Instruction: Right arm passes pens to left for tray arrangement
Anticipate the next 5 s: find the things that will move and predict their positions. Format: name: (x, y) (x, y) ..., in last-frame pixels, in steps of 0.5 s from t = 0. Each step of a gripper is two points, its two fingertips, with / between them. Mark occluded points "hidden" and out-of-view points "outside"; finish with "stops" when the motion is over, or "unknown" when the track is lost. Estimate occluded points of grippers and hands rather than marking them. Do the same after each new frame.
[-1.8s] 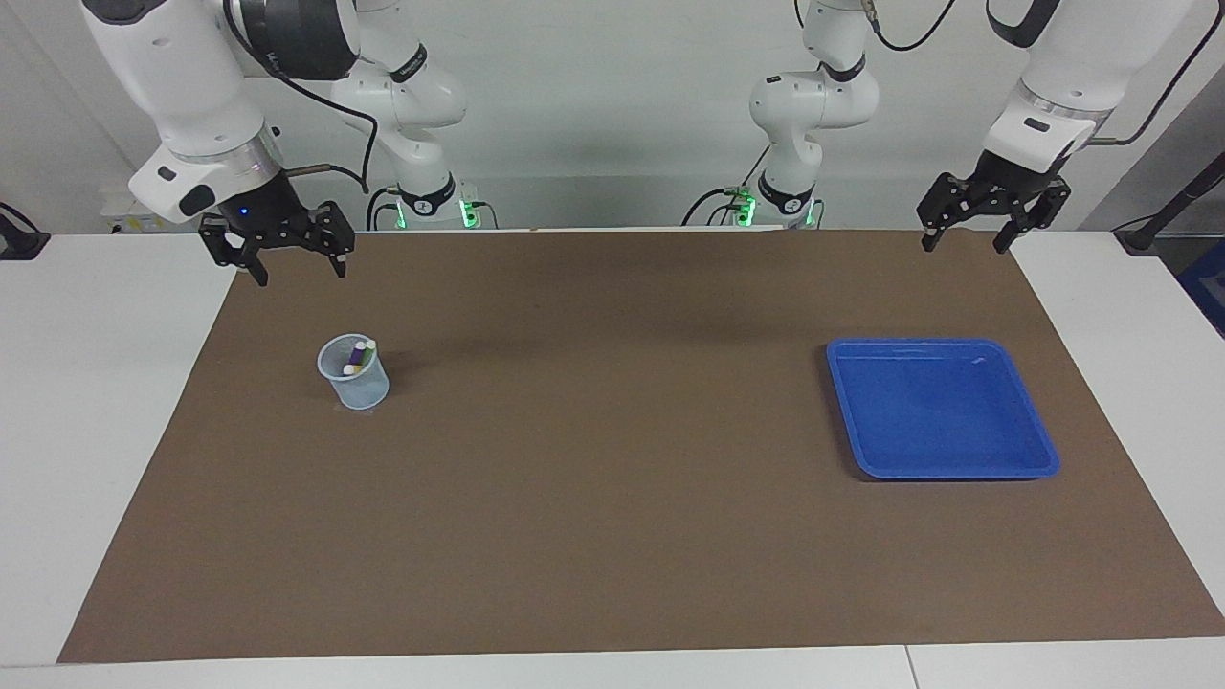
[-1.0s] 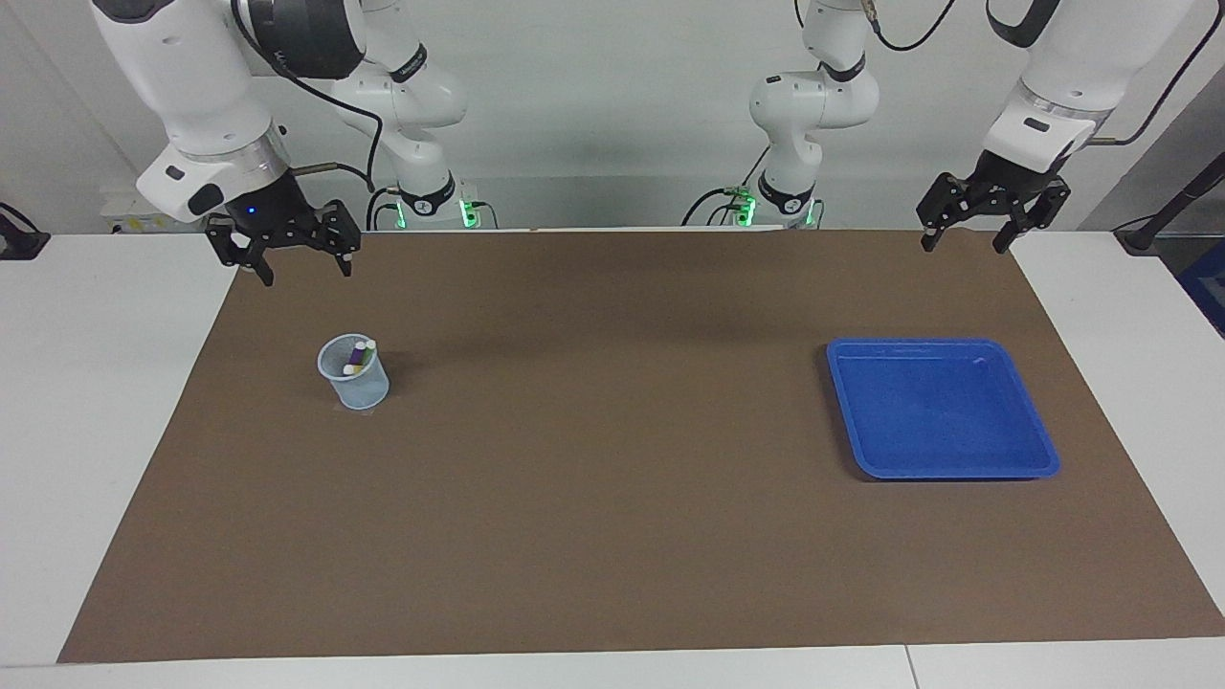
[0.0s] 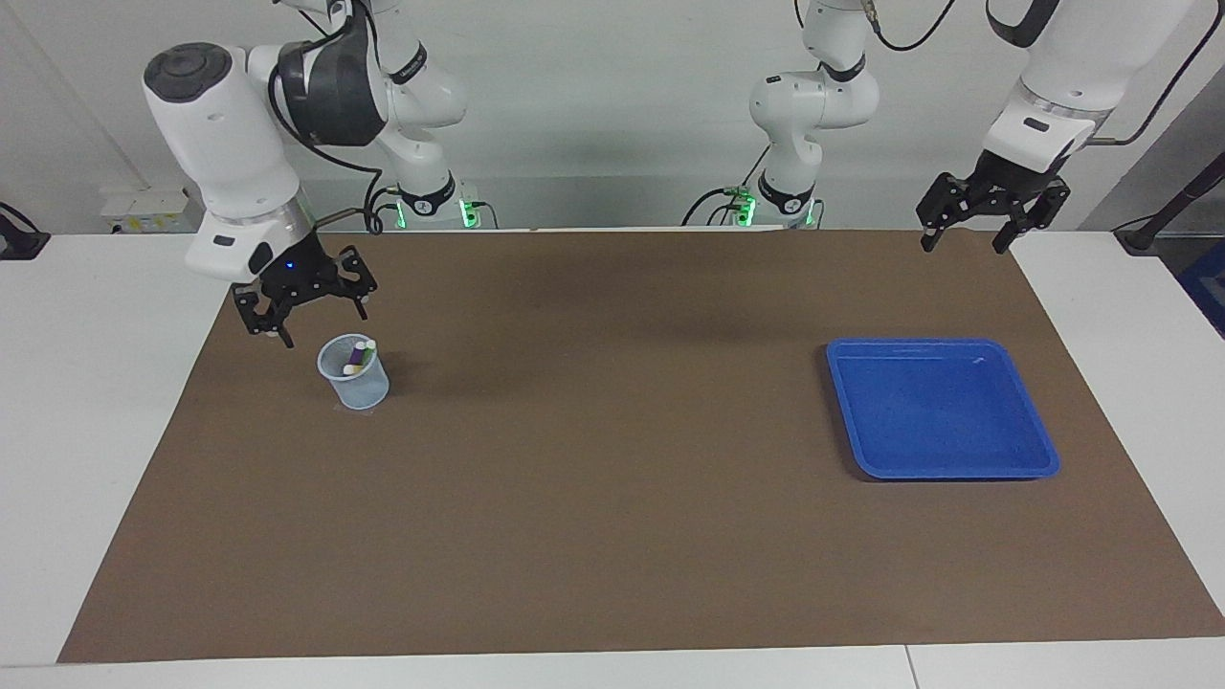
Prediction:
yellow pen: (358, 377) hidden hidden hidden hidden hidden hidden hidden (437, 302) (600, 278) (681, 269)
robot's left gripper: (930, 246)/(997, 247) (930, 246)/(997, 247) (929, 246)/(996, 248) (929, 246)/(996, 247) (915, 245)/(979, 247) (869, 251)/(921, 254) (820, 255)/(854, 251) (795, 250)/(825, 246) (783, 245)/(798, 236) (779, 276)/(768, 253) (764, 297)/(737, 265)
robot's right gripper: (292, 342)/(360, 316) (323, 406)/(369, 376) (337, 392)/(371, 374) (346, 382)/(375, 369) (351, 380)/(373, 370) (356, 377)/(371, 370) (358, 375)/(368, 370) (335, 348)/(346, 342) (424, 305)/(435, 299) (585, 278)/(596, 274) (664, 267)/(673, 265)

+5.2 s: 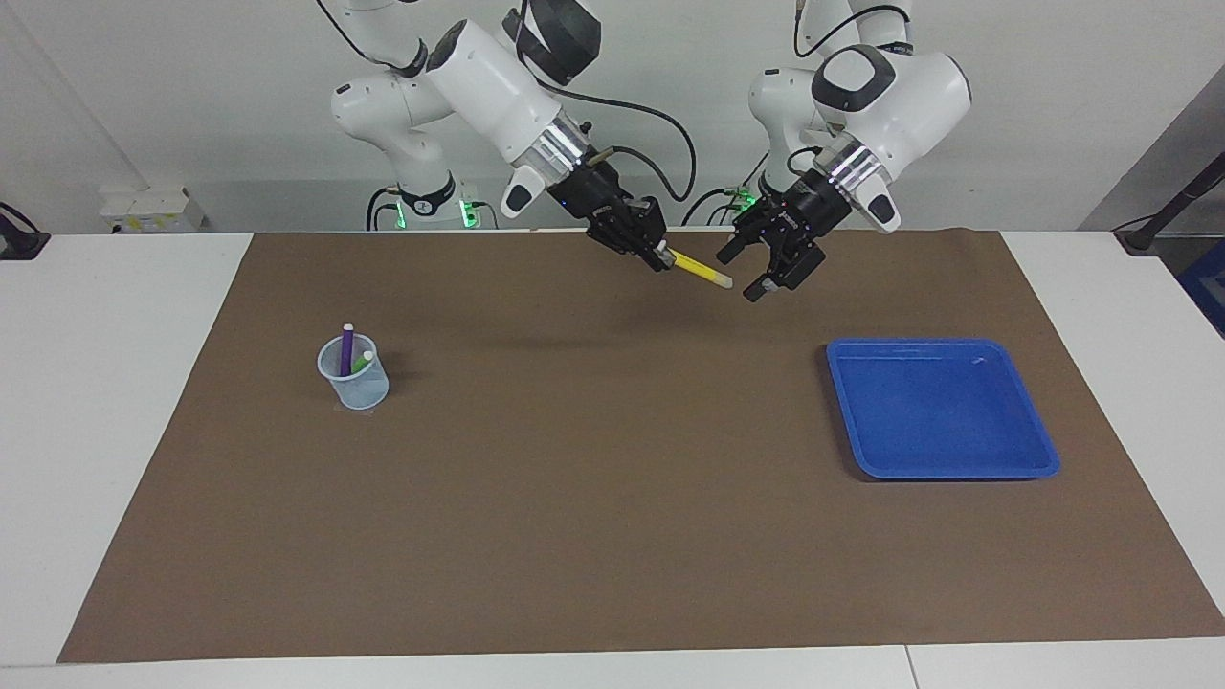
yellow pen: (697, 268) (699, 268) (699, 268) (699, 268) (697, 266) (697, 263) (696, 261) (728, 261) (797, 276) (853, 310) (886, 344)
robot's left gripper: (750, 296)/(723, 262) (722, 291)/(698, 256) (711, 291)/(690, 260) (700, 287)/(691, 272) (697, 281)/(692, 275) (697, 281)/(693, 274) (692, 278)/(689, 271) (722, 276)/(724, 272) (797, 282)/(805, 282) (855, 312)/(864, 314) (875, 355)/(885, 356)
robot's right gripper: (663, 266)/(672, 265) (662, 266)/(670, 264) (663, 265)/(670, 264) (662, 266)/(670, 264) (662, 266)/(670, 264) (662, 264)/(670, 263) (633, 269)/(669, 260) (481, 309)/(532, 295) (335, 333)/(389, 303) (314, 322)/(341, 312) (330, 319)/(354, 320)

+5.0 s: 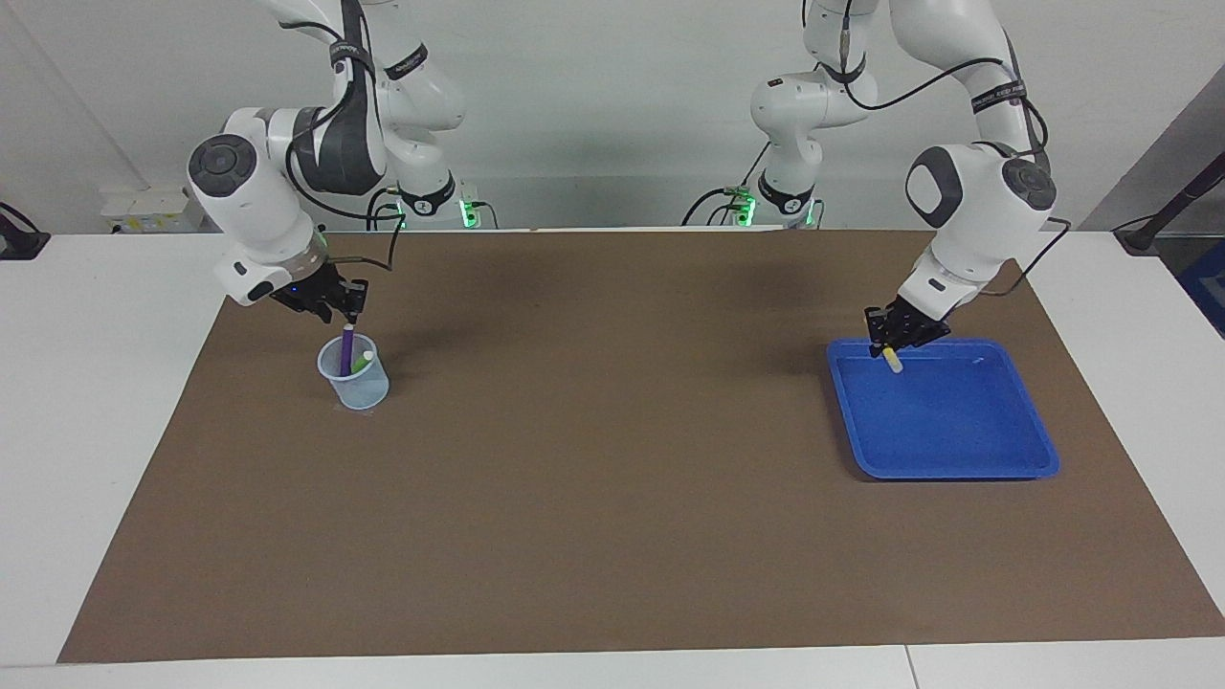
yellow pen: (886, 344) (886, 369) (882, 392) stops
purple pen: (346, 360) (346, 360) (346, 360) (349, 360) (350, 360) (351, 360) (352, 359) (350, 353) (358, 308) (441, 265) (556, 253)
robot's left gripper: (875, 355)/(885, 356) (880, 382)/(889, 383) (875, 404)/(884, 405) (863, 406)/(900, 408) (863, 405)/(903, 407) (876, 390)/(916, 390) (864, 363)/(898, 356) (828, 332)/(844, 313) (807, 310)/(802, 279) (791, 297)/(780, 263) (767, 291)/(759, 259)
robot's right gripper: (330, 320)/(354, 320) (333, 330)/(356, 331) (334, 334)/(357, 335) (340, 336)/(357, 336) (343, 336)/(354, 336) (339, 335)/(358, 335) (341, 335)/(360, 334) (342, 334)/(352, 334) (333, 277)/(344, 274) (417, 229)/(426, 224) (540, 217)/(549, 211)

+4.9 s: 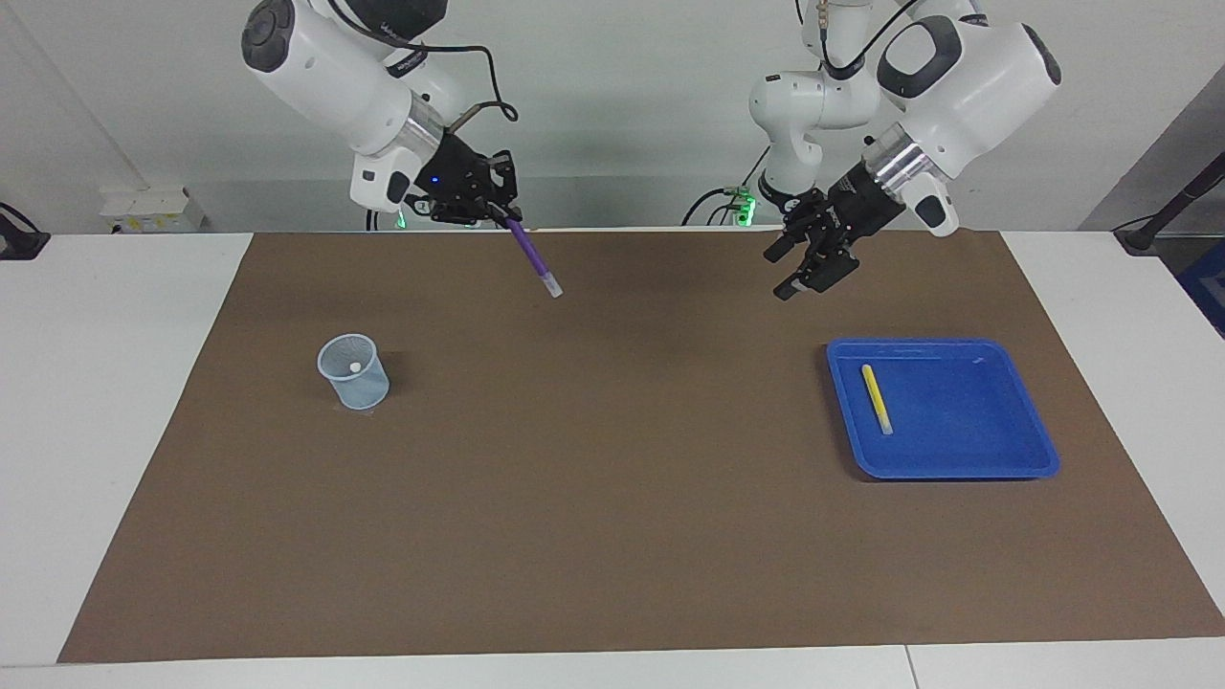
purple pen: (532, 255) (623, 247) (664, 255) (671, 263) (672, 264) (672, 264) (673, 263) (674, 262) (677, 261) (725, 268) (829, 287)
robot's left gripper: (781, 294)/(770, 260) (722, 278)/(724, 251) (687, 265)/(697, 242) (679, 266)/(692, 243) (668, 265)/(680, 245) (661, 267)/(673, 249) (661, 265)/(665, 259) (661, 265)/(665, 260) (660, 264)/(664, 260) (701, 268)/(707, 265) (825, 283)/(834, 284)
robot's right gripper: (509, 222)/(518, 217) (608, 211)/(617, 205) (647, 230)/(656, 223) (648, 236)/(657, 229) (649, 236)/(657, 229) (649, 236)/(657, 229) (650, 235)/(658, 228) (649, 236)/(658, 229) (613, 259)/(647, 234) (465, 309)/(521, 284) (361, 348)/(408, 329)

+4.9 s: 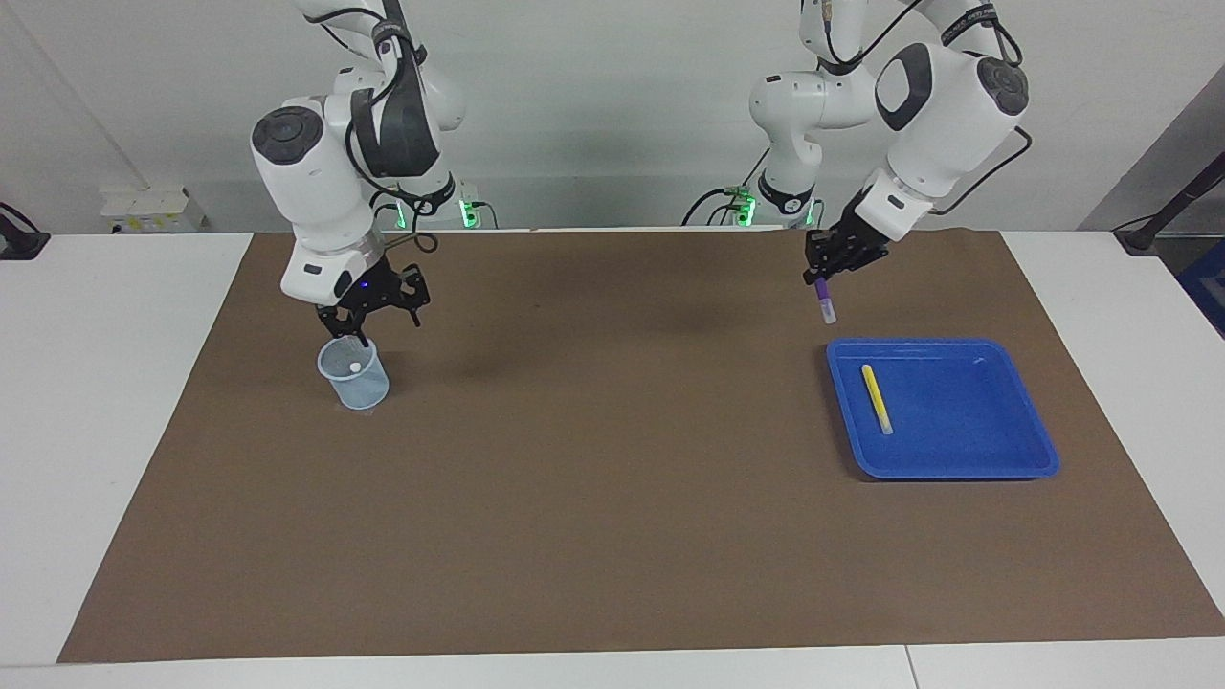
purple pen: (819, 283) (891, 312) (909, 345) (924, 377) (922, 397) (921, 407) stops
green pen: (354, 377) (354, 377) (354, 377) (354, 377) hidden hidden (426, 263) (568, 260) (667, 267) (693, 266) (695, 268)
robot's left gripper: (809, 281)/(819, 282) (882, 311)/(893, 312) (909, 349)/(919, 349) (914, 375)/(924, 375) (913, 396)/(922, 396) (916, 406)/(928, 406) (901, 400)/(950, 400) (907, 382)/(954, 378) (872, 366)/(903, 343) (836, 337)/(844, 299) (812, 320)/(800, 274)
robot's right gripper: (367, 343)/(415, 324) (340, 360)/(382, 345) (339, 372)/(375, 361) (341, 375)/(369, 367) (349, 370)/(360, 366) (325, 311)/(337, 307) (417, 257)/(429, 253) (555, 262)/(565, 261) (642, 256)/(649, 255) (666, 254)/(673, 254) (666, 257)/(672, 256)

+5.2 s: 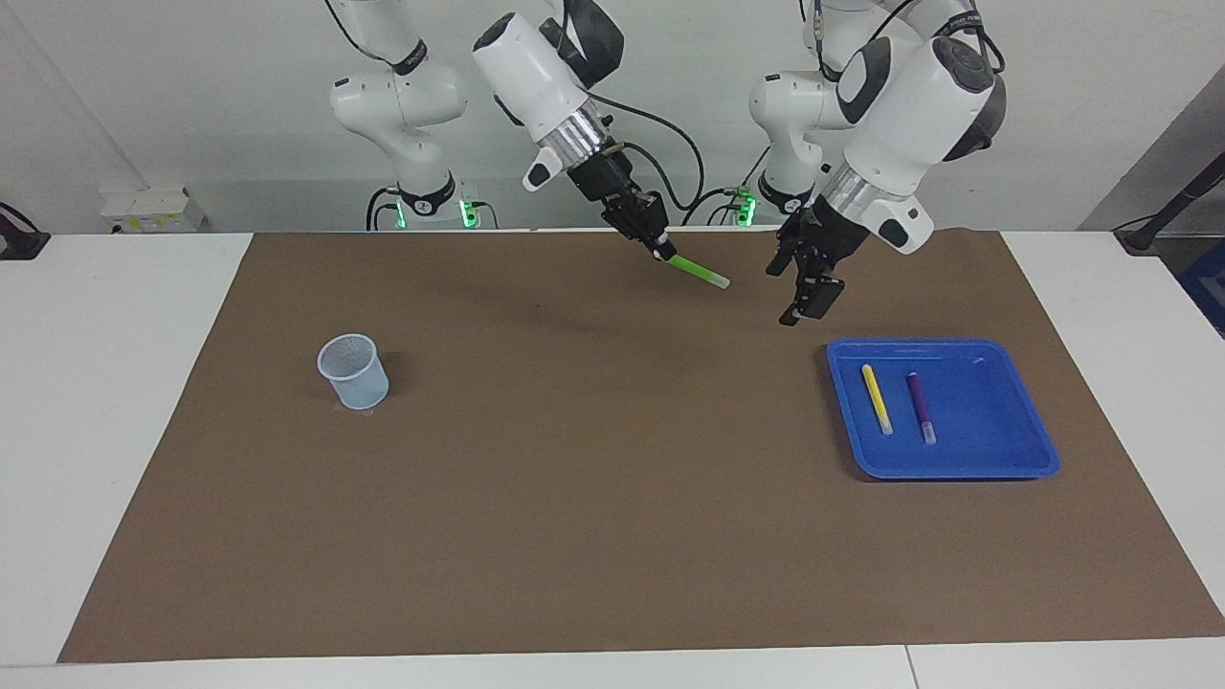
green pen: (695, 268) (695, 268) (694, 270) (693, 269) (691, 266) (691, 266) (684, 263) (693, 262) (774, 274) (884, 288) (944, 295)
robot's left gripper: (788, 322)/(774, 276) (741, 310)/(722, 265) (695, 296)/(681, 253) (691, 291)/(680, 259) (686, 283)/(683, 275) (686, 283)/(683, 275) (677, 279)/(675, 271) (682, 277)/(682, 270) (763, 285)/(769, 281) (873, 290)/(882, 290) (936, 301)/(946, 302)
robot's right gripper: (665, 257)/(672, 257) (665, 258)/(671, 257) (664, 258)/(670, 258) (664, 259)/(670, 259) (663, 260)/(669, 259) (663, 259)/(670, 259) (652, 256)/(675, 256) (546, 288)/(594, 282) (469, 296)/(524, 288) (382, 318)/(446, 308) (389, 322)/(453, 310)

